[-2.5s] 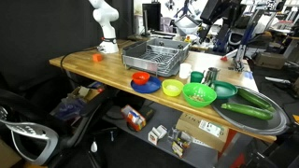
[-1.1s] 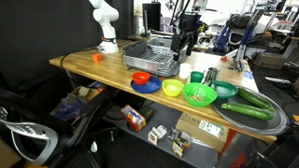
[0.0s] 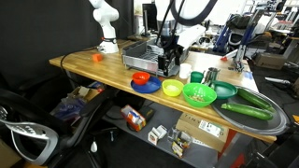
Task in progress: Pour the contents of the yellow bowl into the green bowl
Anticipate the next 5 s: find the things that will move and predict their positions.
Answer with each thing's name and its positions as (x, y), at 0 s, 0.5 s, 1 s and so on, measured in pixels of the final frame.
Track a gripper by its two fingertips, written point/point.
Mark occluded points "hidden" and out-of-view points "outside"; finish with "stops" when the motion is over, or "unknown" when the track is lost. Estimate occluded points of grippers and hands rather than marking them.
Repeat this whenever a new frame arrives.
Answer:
yellow bowl: (172, 88) (172, 88) (172, 88) (172, 88) (172, 88) (172, 88) (172, 88) (173, 88) (173, 87) (174, 84) (172, 77)
gripper: (176, 65)/(167, 75) (176, 74)/(167, 85) (175, 73)/(166, 84) (172, 76)/(163, 88) (171, 79)/(162, 91) (168, 83)/(160, 95) (169, 86)/(163, 96) (170, 88)/(166, 94) (169, 92)/(169, 93) (169, 90)/(169, 91) (162, 79)/(161, 80)

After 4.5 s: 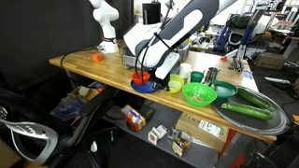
yellow bowl: (174, 84) (172, 76) (170, 69) (172, 69) (174, 70) (176, 69) (176, 69) (177, 67) stops
gripper: (169, 90)/(168, 90) (161, 79)/(161, 79) (165, 73)/(165, 73) (168, 70)/(168, 70) (170, 71)/(170, 71) (173, 69)/(173, 69) (173, 69)/(173, 69) (173, 68)/(173, 68) (174, 63)/(174, 63) stops

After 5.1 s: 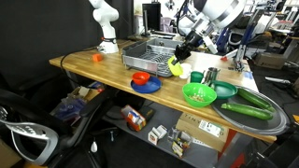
yellow bowl: (175, 66) (176, 65) (176, 63) (181, 63) (186, 64) (187, 64) (188, 63) (187, 60) (187, 59) (189, 61) (191, 62)
gripper: (173, 64)/(173, 64) (174, 64)/(174, 64) (175, 61)/(175, 61) (181, 62)/(180, 62) (185, 62)/(185, 62) (186, 62)/(185, 62) (188, 62)/(188, 62) (187, 58)/(187, 58) (187, 54)/(187, 53) (190, 57)/(190, 57) (192, 58)/(192, 57)

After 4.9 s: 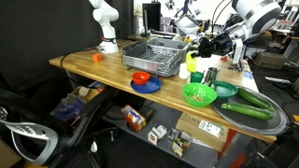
gripper: (192, 58)/(192, 57) (194, 60)/(194, 60) (193, 58)/(193, 58) (194, 60)/(194, 60) (194, 60)/(194, 60) (194, 60)/(194, 59) (195, 60)/(195, 59) (196, 59)/(196, 59) (197, 59)/(197, 59) stops

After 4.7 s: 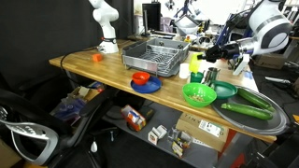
yellow bowl: (195, 63) (195, 62) (195, 61) (196, 59) (197, 60) (196, 61) (192, 62) (189, 63) (188, 66) (181, 67) (177, 74)
gripper: (197, 59)/(197, 58) (198, 57)/(198, 57) (199, 56)/(199, 56) (200, 55)/(200, 55) (200, 53)/(200, 52) (200, 58)/(200, 58) (194, 59)/(194, 59) (190, 62)/(190, 62) (189, 67)/(189, 67) (182, 67)/(182, 67) (175, 75)/(174, 75)

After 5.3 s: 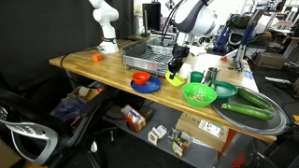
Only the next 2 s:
yellow bowl: (175, 79) (172, 84) (171, 87) stops
gripper: (172, 78)/(172, 78) (169, 83)/(168, 84) (171, 81)/(164, 81) (155, 66)/(144, 62) (155, 63)/(143, 58)

